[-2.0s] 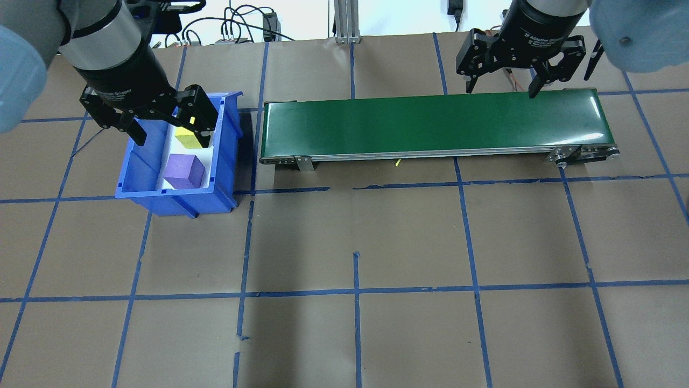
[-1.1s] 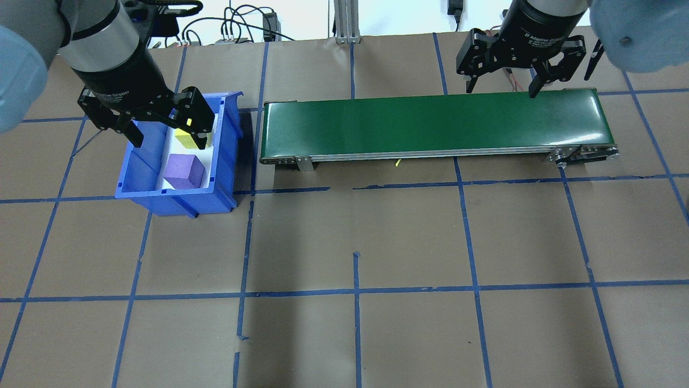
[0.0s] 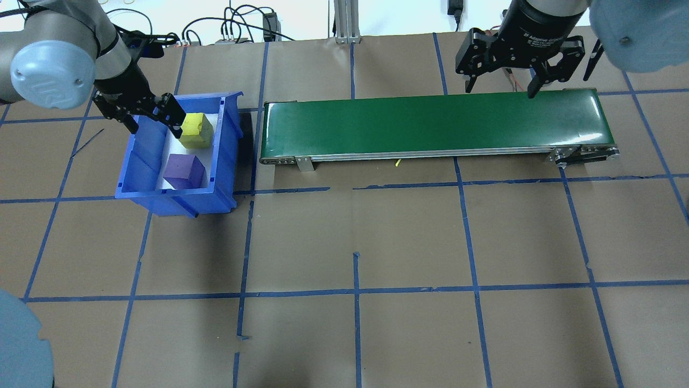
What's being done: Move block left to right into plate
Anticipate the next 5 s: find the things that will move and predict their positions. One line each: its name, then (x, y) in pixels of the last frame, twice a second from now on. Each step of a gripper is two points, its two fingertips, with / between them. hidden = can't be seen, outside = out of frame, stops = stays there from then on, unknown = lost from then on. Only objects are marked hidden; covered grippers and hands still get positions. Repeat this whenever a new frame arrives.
purple block: (183, 170) (183, 170) (183, 170) (177, 164) (168, 132) (195, 102) (253, 100) (283, 108) (296, 113) (312, 113) (326, 112)
robot's left gripper: (138, 131)/(178, 135) (152, 150)/(190, 154) (168, 163)/(198, 165) (183, 169)/(186, 170) (159, 131)/(163, 132) (196, 95)/(200, 95) (254, 100)/(258, 100) (281, 107)/(294, 106) (276, 114)/(314, 110) (273, 105)/(313, 102) (204, 83)/(245, 85)

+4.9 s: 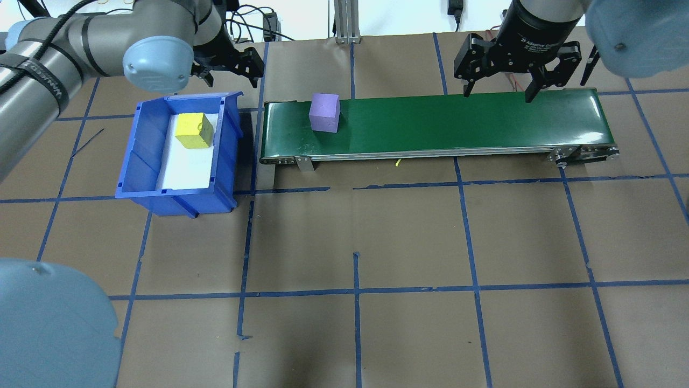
purple block: (324, 112) (338, 112) (351, 112) (366, 111) (379, 111) (393, 110) (407, 109) (422, 109) (436, 109) (451, 108) (464, 107)
yellow block: (194, 130) (194, 130) (194, 130) (192, 130) (177, 117) (197, 102) (256, 99) (288, 108) (294, 122) (303, 123) (318, 122)
robot's left gripper: (216, 85)/(257, 86) (166, 94)/(204, 97) (171, 119)/(206, 120) (191, 126)/(197, 126) (168, 111)/(175, 111) (188, 96)/(195, 96) (256, 88)/(263, 87) (286, 100)/(294, 99) (274, 113)/(312, 112) (271, 106)/(310, 105) (225, 101)/(271, 100)
robot's right gripper: (467, 93)/(525, 98) (467, 93)/(525, 98) (467, 93)/(525, 98) (468, 92)/(525, 98) (476, 84)/(534, 90) (479, 79)/(537, 85) (479, 80)/(538, 85) (480, 81)/(538, 86) (480, 82)/(538, 87) (476, 97)/(532, 96) (468, 94)/(517, 86)

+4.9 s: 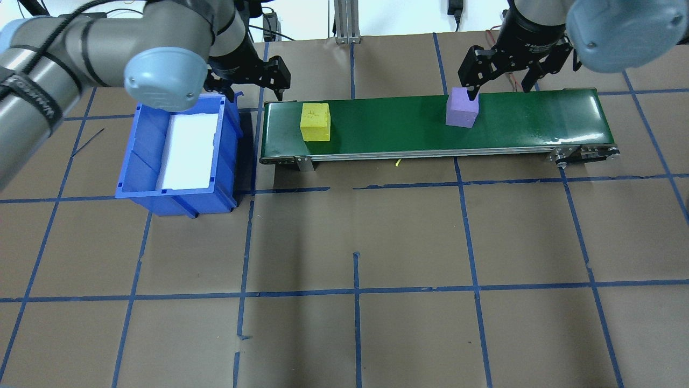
purple block: (462, 107) (477, 106) (491, 106) (506, 106) (531, 106) (613, 112) hidden hidden hidden hidden hidden
yellow block: (315, 122) (328, 121) (343, 121) (357, 120) (371, 120) (385, 119) (400, 119) (415, 118) (430, 116) (444, 116) (458, 115)
robot's left gripper: (236, 99)/(281, 98) (169, 124)/(227, 123) (141, 133)/(203, 131) (125, 124)/(187, 122) stops
robot's right gripper: (471, 96)/(522, 89) (473, 81)/(516, 72) (490, 78)/(531, 76) (487, 88)/(520, 91) (518, 104)/(531, 107) (600, 108)/(613, 110) outside outside outside outside (665, 108)/outside

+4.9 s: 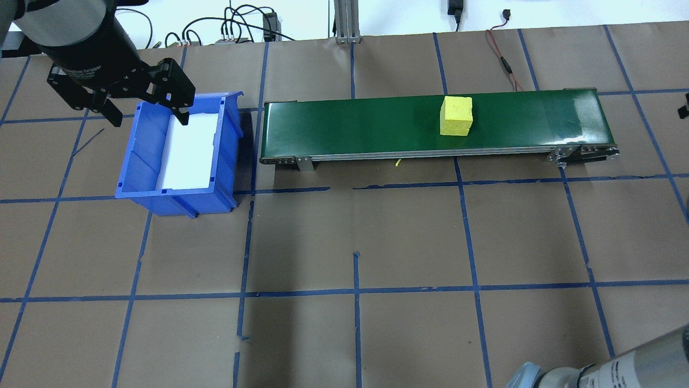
yellow block: (455, 115) (470, 115) (484, 114) (499, 114) (509, 115) (516, 117) (555, 118) (640, 153) hidden hidden hidden
robot's right gripper: (684, 116)/outside (572, 80)/(612, 90) (519, 76)/(552, 92) (502, 87)/(530, 104) (493, 103)/(519, 119) (499, 119)/(508, 124) (528, 113)/(539, 118) (624, 152)/(638, 156) outside outside outside

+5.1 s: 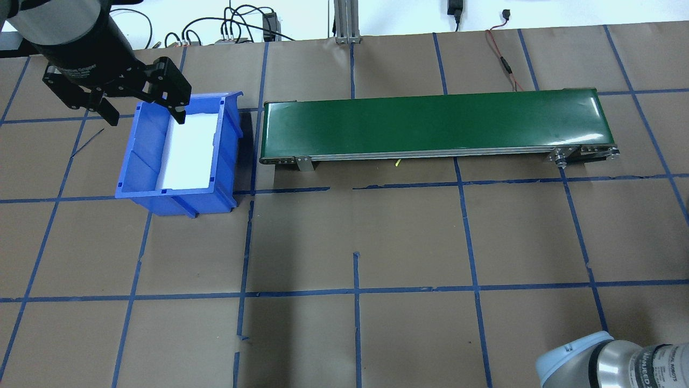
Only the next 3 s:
robot's right gripper: outside outside outside outside (527, 99)/(588, 93) (467, 90)/(526, 95) (463, 103)/(519, 107)

